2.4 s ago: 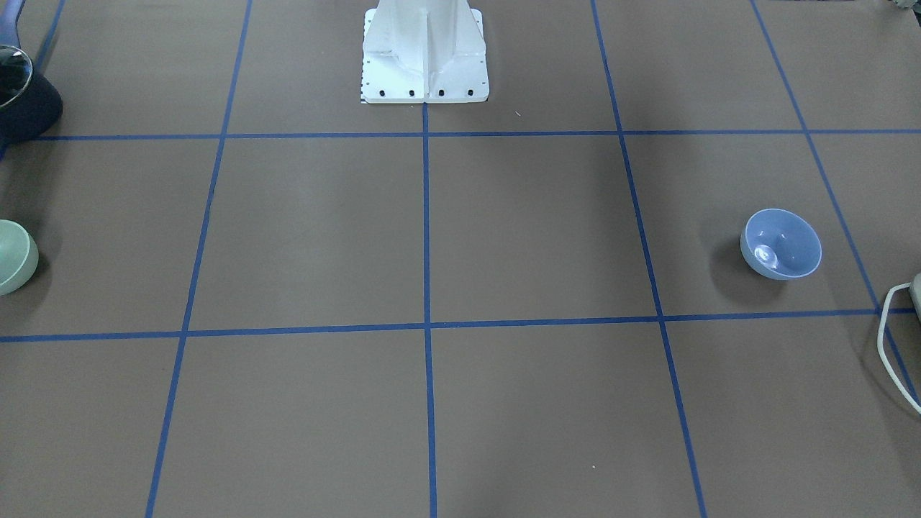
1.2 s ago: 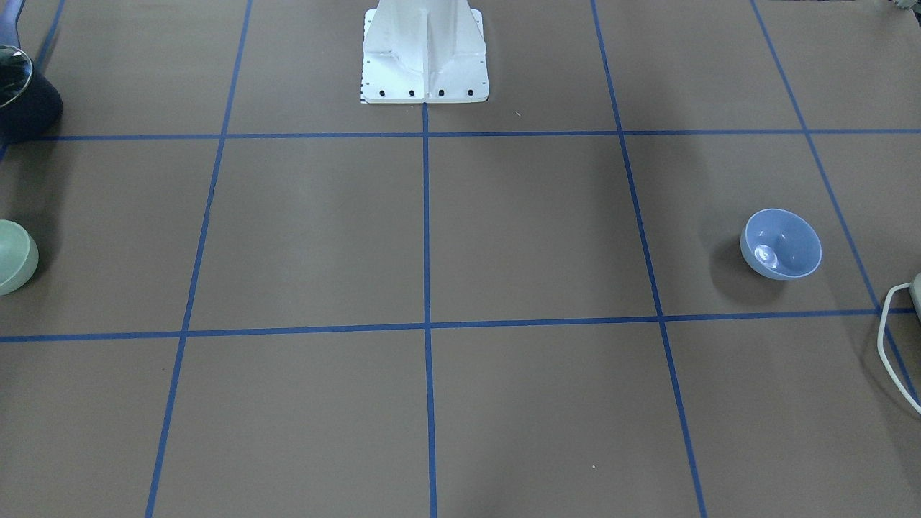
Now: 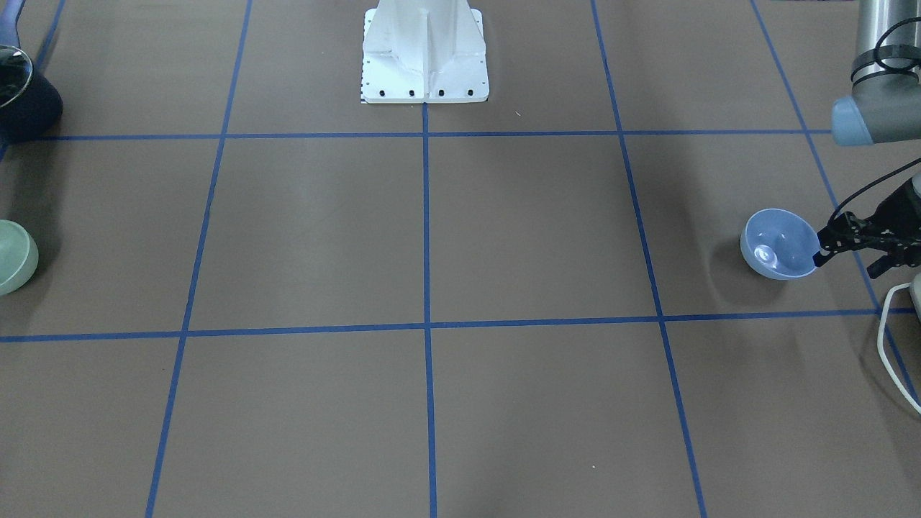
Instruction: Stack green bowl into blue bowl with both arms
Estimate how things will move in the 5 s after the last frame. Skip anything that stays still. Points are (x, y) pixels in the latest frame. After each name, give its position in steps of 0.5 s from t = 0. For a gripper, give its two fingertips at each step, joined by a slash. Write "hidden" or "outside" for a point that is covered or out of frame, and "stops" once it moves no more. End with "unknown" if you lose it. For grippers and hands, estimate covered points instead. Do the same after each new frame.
blue bowl: (781, 243) (781, 243) (781, 243) (781, 243) (781, 243) (781, 243) (781, 243) (775, 244) (757, 247) (740, 250) (656, 255)
green bowl: (0, 258) (0, 258) (0, 258) (0, 258) (0, 258) (0, 258) (0, 258) (2, 260) (6, 266) (11, 272) (34, 284)
robot's left gripper: (870, 275)/(818, 263) (857, 282)/(807, 270) (846, 283)/(795, 271) (841, 279)/(792, 266) (845, 267)/(797, 255) (839, 265)/(796, 254) (825, 265)/(793, 257) (821, 266)/(794, 259) (809, 266)/(802, 264) (779, 262)/(775, 261) (703, 281)/(700, 280)

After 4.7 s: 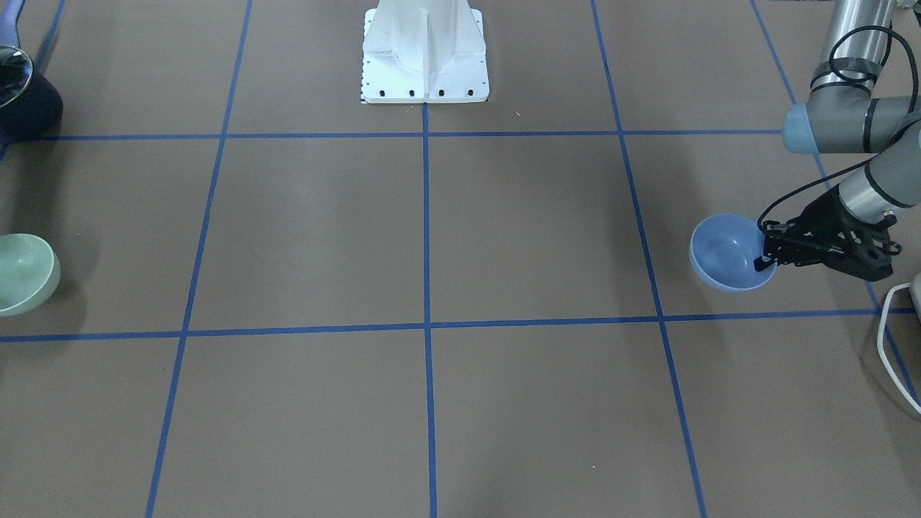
blue bowl: (732, 252) (602, 257) (492, 250) (438, 225) (427, 220) stops
green bowl: (13, 275) (49, 291) (91, 300) (139, 294) (170, 291) (192, 289) (196, 286) (228, 275) (311, 248) (369, 224) (391, 205)
robot's left gripper: (759, 269)/(756, 268) (638, 284)/(635, 283) (521, 258)/(518, 258) (466, 231)/(463, 230) (454, 226)/(451, 225) (456, 226)/(453, 226) (460, 225)/(446, 224) (501, 218)/(454, 209) (645, 244)/(595, 229) (845, 277)/(790, 257) outside/(916, 272)
robot's right gripper: outside outside (61, 299)/(59, 299) (101, 297)/(98, 297) (142, 292)/(140, 292) (153, 292)/(151, 292) (155, 291)/(152, 291) (183, 281)/(180, 281) (280, 254)/(278, 254) (345, 223)/(342, 223) (368, 201)/(366, 201)

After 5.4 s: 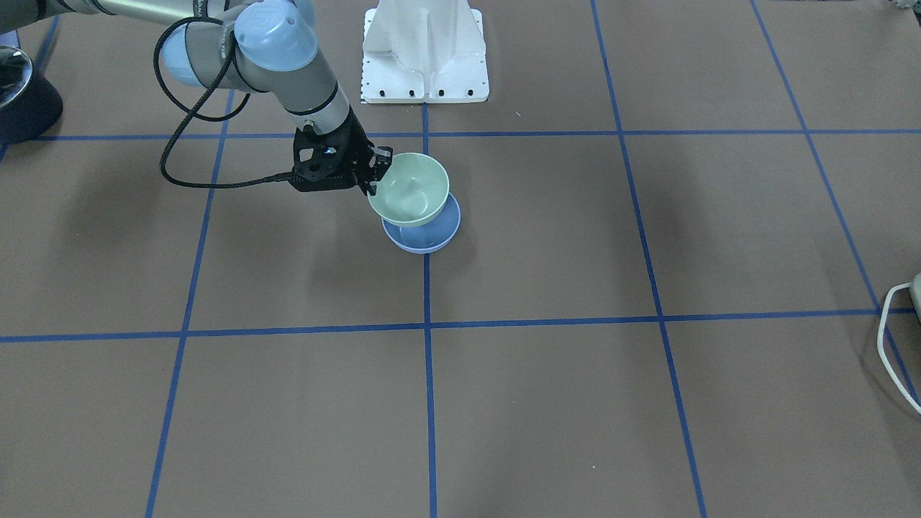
green bowl: (409, 190) (412, 193) (416, 196) (419, 203) (424, 209) stops
robot's right gripper: (373, 194)/(371, 194) (383, 191)/(380, 191) (380, 203)/(378, 203) (386, 210)/(383, 211) (387, 214)/(385, 215) (389, 217)/(386, 218) (393, 220)/(379, 222) (404, 220)/(354, 227) (342, 260)/(284, 267) (159, 305)/(93, 313) outside

